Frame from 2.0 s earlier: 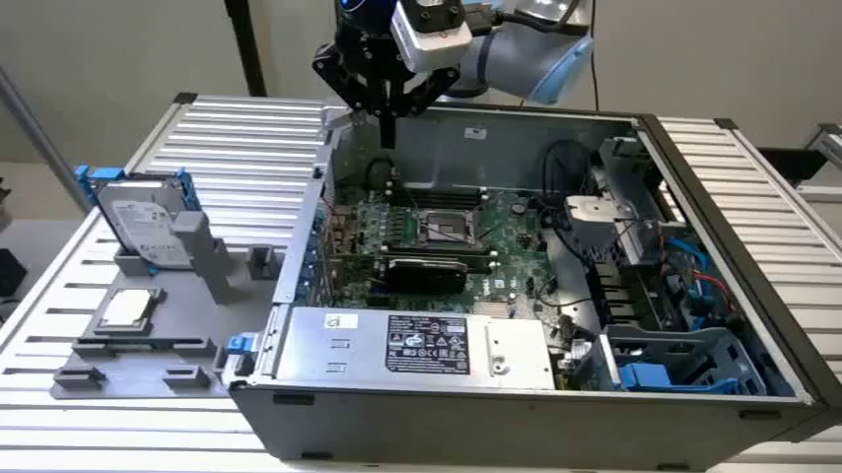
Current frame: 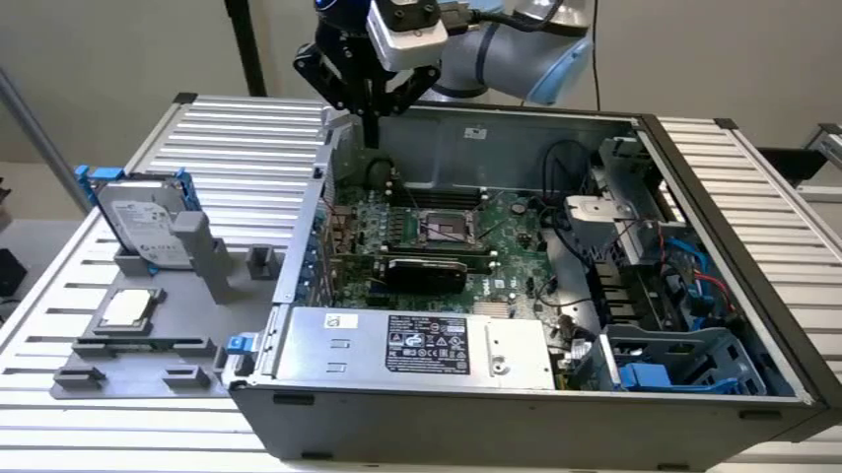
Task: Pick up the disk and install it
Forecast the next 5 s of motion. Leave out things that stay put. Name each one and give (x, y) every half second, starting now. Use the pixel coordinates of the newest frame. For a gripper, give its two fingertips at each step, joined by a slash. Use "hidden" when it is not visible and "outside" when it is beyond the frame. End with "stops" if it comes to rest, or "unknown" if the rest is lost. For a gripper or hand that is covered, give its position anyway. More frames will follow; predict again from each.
gripper: (373, 145)/(373, 145) (350, 144)/(350, 144) (327, 143)/(327, 143) (305, 143)/(305, 143) (282, 142)/(282, 142) (259, 142)/(259, 142) (237, 142)/(237, 142) (215, 142)/(215, 142) (194, 143)/(194, 143) (172, 143)/(172, 143) (151, 145)/(151, 145)

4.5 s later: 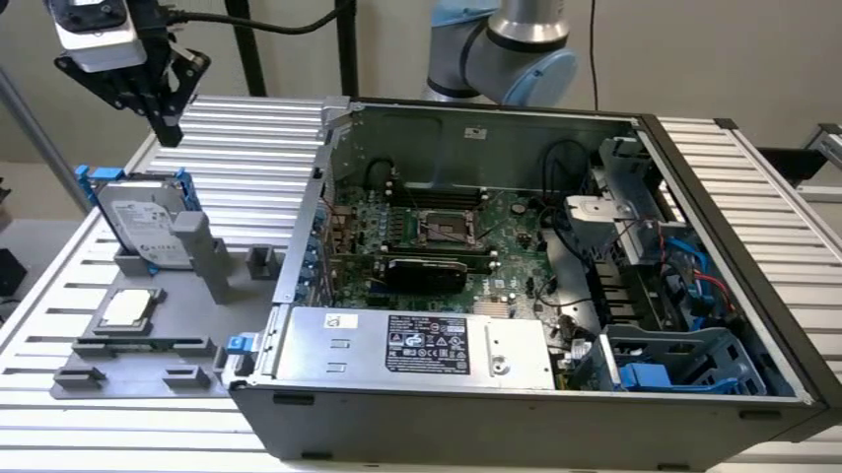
gripper: (172, 143)/(172, 143) (151, 145)/(151, 145) (131, 147)/(131, 147) (112, 148)/(112, 148) (95, 148)/(95, 148) stops

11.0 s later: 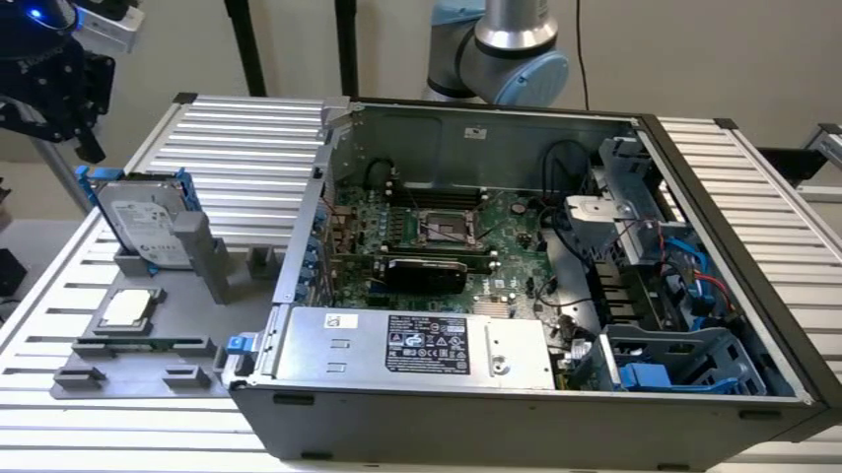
gripper: (93, 159)/(93, 159) (93, 159)/(93, 159) (93, 160)/(93, 160) (93, 160)/(93, 160) (94, 160)/(94, 160) (95, 161)/(95, 161) (99, 163)/(99, 163) (113, 131)/(75, 181) (115, 133)/(77, 183) (117, 136)/(81, 186) (121, 142)/(86, 191)

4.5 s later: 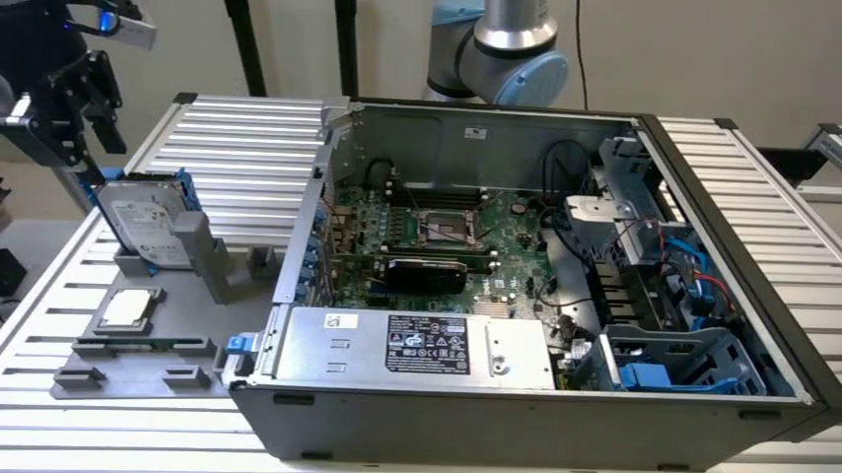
gripper: (117, 136)/(81, 186) (121, 142)/(86, 191) (124, 147)/(89, 197) (125, 154)/(91, 203) (128, 160)/(96, 210) (131, 166)/(99, 215) (133, 170)/(102, 218) (123, 201)/(123, 201) stops

